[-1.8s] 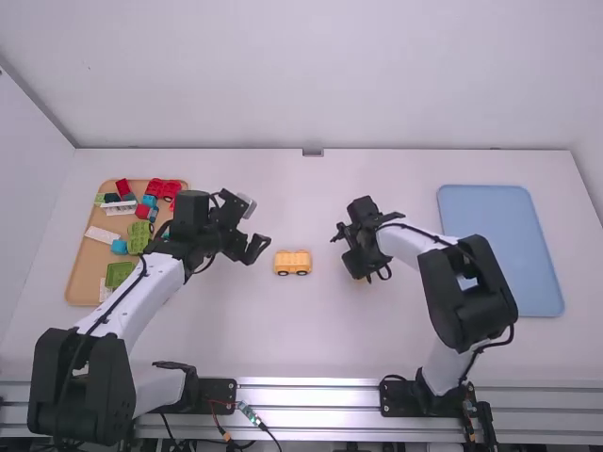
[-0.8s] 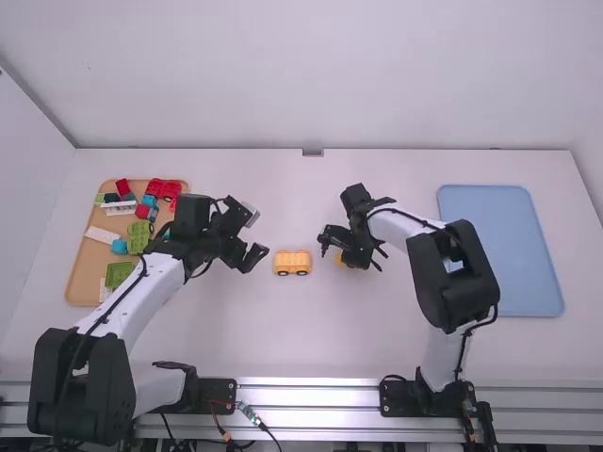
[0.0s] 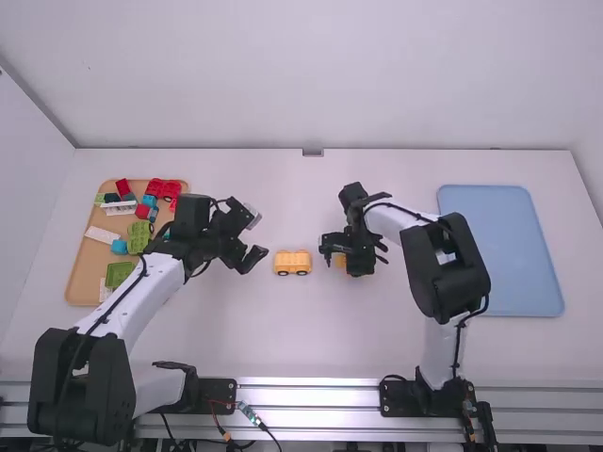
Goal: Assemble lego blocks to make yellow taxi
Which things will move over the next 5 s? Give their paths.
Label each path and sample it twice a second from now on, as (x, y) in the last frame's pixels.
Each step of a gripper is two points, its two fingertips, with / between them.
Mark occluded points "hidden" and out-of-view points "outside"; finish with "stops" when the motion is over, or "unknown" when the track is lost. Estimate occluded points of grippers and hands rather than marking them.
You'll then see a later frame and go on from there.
robot's left gripper: (242, 226)/(267, 252) (237, 220)/(264, 246) (256, 223)/(270, 258) (279, 236)/(279, 273) (281, 236)/(283, 273) (282, 240)/(285, 275) stops
robot's right gripper: (354, 272)/(352, 249) (353, 262)/(352, 226) (355, 256)/(357, 220) (348, 271)/(350, 234) (347, 271)/(350, 237) (347, 267)/(348, 232) (347, 270)/(347, 236) (349, 270)/(347, 237) (348, 267)/(348, 247) stops

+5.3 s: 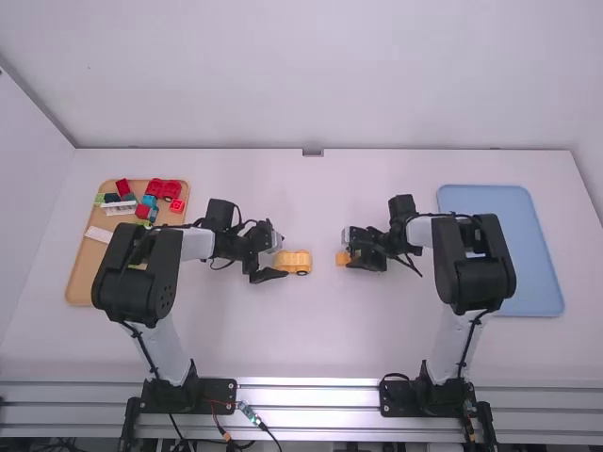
yellow lego brick: (349, 260) (349, 259) (337, 255) (325, 252) (317, 250) (311, 250) (303, 250) (299, 250) stops
robot's right gripper: (347, 264)/(347, 250) (346, 263)/(346, 253) (341, 264)/(340, 254) (324, 254)/(323, 244) (316, 255)/(315, 245) (309, 258)/(307, 247) (303, 258)/(301, 248) (299, 254)/(298, 244) stops

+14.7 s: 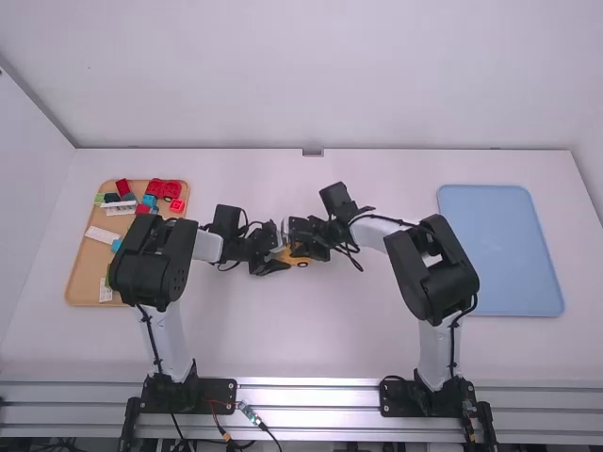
yellow lego car base with wheels: (294, 255) (293, 255) (293, 256) (294, 258) (295, 259) (295, 259) (294, 258) (297, 257) (304, 258) (312, 259) (314, 259)
yellow lego brick: (297, 249) (296, 249) (296, 249) (297, 250) (298, 251) (298, 251) (298, 251) (301, 251) (308, 251) (315, 251) (317, 251)
robot's left gripper: (287, 246)/(290, 265) (286, 246)/(289, 265) (287, 246)/(289, 266) (288, 248)/(290, 268) (288, 249)/(290, 268) (288, 249)/(290, 268) (288, 247)/(290, 267) (286, 246)/(289, 266) (288, 247)/(290, 267) (307, 250)/(308, 270) (306, 243)/(310, 276)
robot's right gripper: (292, 254)/(291, 244) (291, 254)/(291, 244) (291, 254)/(291, 244) (294, 259)/(296, 240) (304, 257)/(305, 236) (298, 244)/(298, 244) (293, 246)/(293, 246) (290, 243)/(290, 243) (319, 229)/(323, 216) (335, 265)/(344, 234) (335, 272)/(341, 238)

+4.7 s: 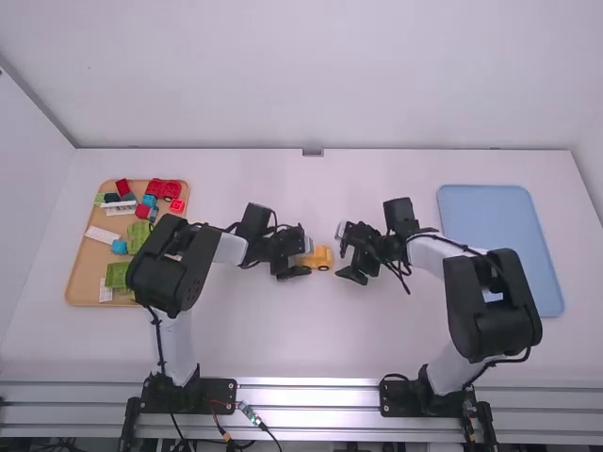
yellow lego car base with wheels: (315, 259) (314, 259) (313, 259) (313, 259) (312, 259) (312, 259) (323, 242) (336, 221) (398, 220) (465, 229) (477, 249)
yellow lego brick: (318, 251) (317, 251) (316, 251) (315, 250) (314, 250) (314, 250) (325, 234) (339, 212) (400, 212) (467, 222) (480, 243)
robot's left gripper: (308, 246)/(310, 271) (302, 245)/(306, 277) (283, 222)/(292, 255) (271, 219)/(282, 250) (270, 220)/(282, 250) (270, 220)/(282, 250) (270, 220)/(282, 250) (266, 218)/(280, 247) (265, 215)/(280, 244) (265, 210)/(281, 238) (272, 209)/(289, 237)
robot's right gripper: (336, 273)/(344, 239) (333, 272)/(339, 237) (326, 272)/(327, 238) (309, 272)/(310, 240) (309, 267)/(310, 242) (306, 267)/(307, 246) (306, 265)/(307, 246) (324, 237)/(328, 221) (391, 196)/(409, 186) (451, 228)/(473, 230) (467, 249)/(488, 249)

